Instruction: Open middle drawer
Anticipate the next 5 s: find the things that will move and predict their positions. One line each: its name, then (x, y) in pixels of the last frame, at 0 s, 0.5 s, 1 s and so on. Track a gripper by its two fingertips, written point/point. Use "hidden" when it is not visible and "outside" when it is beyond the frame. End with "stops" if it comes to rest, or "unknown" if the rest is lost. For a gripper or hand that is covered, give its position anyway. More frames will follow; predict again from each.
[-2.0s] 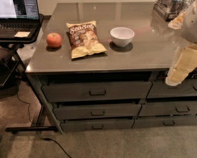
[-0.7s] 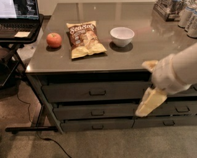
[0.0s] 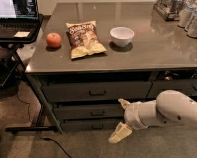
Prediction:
robot gripper: (119, 100)/(111, 141) (119, 101)/(111, 142) (119, 104)/(111, 143) (119, 108)/(112, 141) (119, 106)/(113, 136) (120, 103)/(113, 130) (120, 99)/(113, 125) (117, 101)/(112, 119) (116, 102)/(113, 112) (116, 102)/(113, 112) (116, 102)/(115, 110)

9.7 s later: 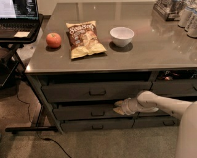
robot gripper: (115, 104)/(114, 109) (115, 104)/(114, 109) (115, 104)/(114, 109) (115, 104)/(114, 109) (115, 104)/(113, 109) (115, 104)/(113, 109) (115, 104)/(113, 109) (115, 104)/(113, 109) (115, 104)/(113, 109) (115, 104)/(112, 112) (116, 103)/(108, 123)

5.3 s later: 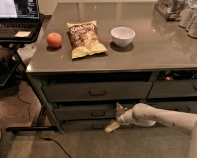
gray drawer with handle: (97, 112) (97, 112) (97, 112) (97, 112) (97, 112) (97, 113) (97, 114) (97, 114) (97, 115) stops
robot gripper: (117, 103)/(106, 131) (117, 103)/(107, 124) (116, 103)/(109, 118) (115, 103)/(110, 113) (113, 104)/(110, 111) (111, 107)/(109, 113) (111, 108)/(109, 113) (111, 109)/(109, 114) (113, 108)/(108, 121) (117, 108)/(106, 133) (118, 110)/(106, 133)

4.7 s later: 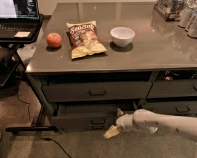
gray drawer with handle: (97, 115) (97, 117) (97, 118) (97, 120) (97, 121) (97, 123) (98, 124) (98, 125) (98, 126) (98, 127) (98, 128)
robot gripper: (118, 109)/(105, 137) (117, 111)/(106, 131) (115, 115)/(107, 129) (113, 119)/(108, 130) (112, 123)/(109, 132) (112, 125)/(110, 135) (112, 128)/(110, 138) (112, 129)/(110, 139) (112, 131)/(111, 141) (112, 133)/(111, 144) (113, 135)/(112, 146)

